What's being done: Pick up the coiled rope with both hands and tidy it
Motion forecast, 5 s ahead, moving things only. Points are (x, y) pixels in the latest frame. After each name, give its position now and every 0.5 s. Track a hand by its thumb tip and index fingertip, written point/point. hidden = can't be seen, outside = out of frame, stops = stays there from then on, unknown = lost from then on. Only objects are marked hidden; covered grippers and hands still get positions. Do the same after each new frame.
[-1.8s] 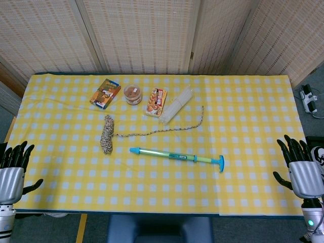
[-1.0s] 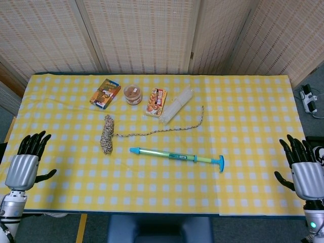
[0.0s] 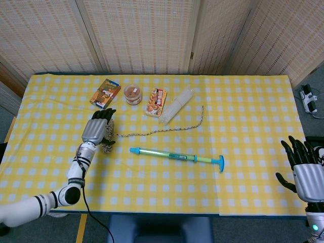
coiled speckled rope: (121, 133) (121, 133) (120, 131) (121, 131) (123, 132) (132, 135) (147, 156) (155, 191) (152, 190) (146, 173) (142, 169)
left robot hand: (115, 142)/(116, 110) (112, 145)/(110, 115) (101, 143)/(99, 121) (102, 141)/(101, 124) (104, 140)/(103, 128) (115, 143)/(116, 132) (135, 165)/(139, 154) (144, 199)/(152, 188) (141, 197)/(148, 186) (134, 177)/(139, 166) (130, 172)/(134, 161)
right robot hand: (276, 173)/(281, 141) (276, 173)/(281, 141) (276, 174)/(281, 141) (276, 174)/(282, 142) (276, 174)/(282, 142) (274, 174)/(279, 141) (270, 173)/(272, 141) (256, 170)/(253, 139) (227, 167)/(216, 140) (195, 165)/(183, 150) (178, 163)/(169, 156)

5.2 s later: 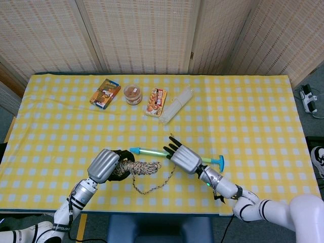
coiled speckled rope: (141, 169) (141, 169) (140, 170) (140, 170) (140, 170) (140, 166) (152, 164) (159, 155) (146, 146) (141, 138) (135, 129)
left robot hand: (130, 172)/(134, 161) (129, 173)/(133, 162) (129, 173)/(133, 162) (129, 173)/(133, 162) (129, 173)/(133, 162) (132, 171)/(136, 159) (143, 169)/(147, 157) (152, 160)/(154, 148) (142, 150)/(142, 139) (138, 144)/(137, 133) (133, 135)/(130, 124)
right robot hand: (175, 162)/(167, 156) (173, 162)/(165, 157) (174, 162)/(166, 157) (173, 162)/(167, 157) (172, 161)/(166, 157) (171, 154)/(167, 147) (165, 139)/(159, 130) (150, 132)/(146, 125) (156, 126)/(154, 120) (147, 138)/(145, 131) (150, 153)/(146, 147)

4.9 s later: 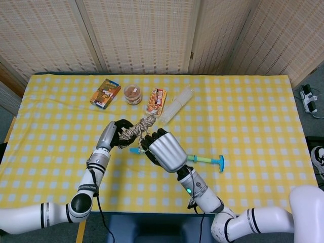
coiled speckled rope: (137, 131) (129, 124) (127, 123) (135, 136) (144, 151) (145, 152) (142, 143) (136, 132) (130, 126) (123, 123) (118, 126)
left robot hand: (135, 137)/(133, 126) (127, 129)/(123, 118) (124, 129)/(121, 117) (130, 142)/(130, 129) (138, 157)/(141, 144) (140, 157)/(144, 146) (137, 149)/(138, 138) (131, 137)/(130, 126) (126, 132)/(125, 121) (120, 129)/(119, 118) (114, 132)/(113, 121)
right robot hand: (146, 152)/(142, 146) (160, 154)/(158, 149) (169, 149)/(167, 144) (163, 138)/(164, 134) (157, 133)/(157, 129) (151, 137)/(151, 133) (151, 145)/(151, 141) (152, 151)/(151, 147) (151, 155)/(142, 135) (160, 157)/(149, 133) (202, 156)/(193, 132)

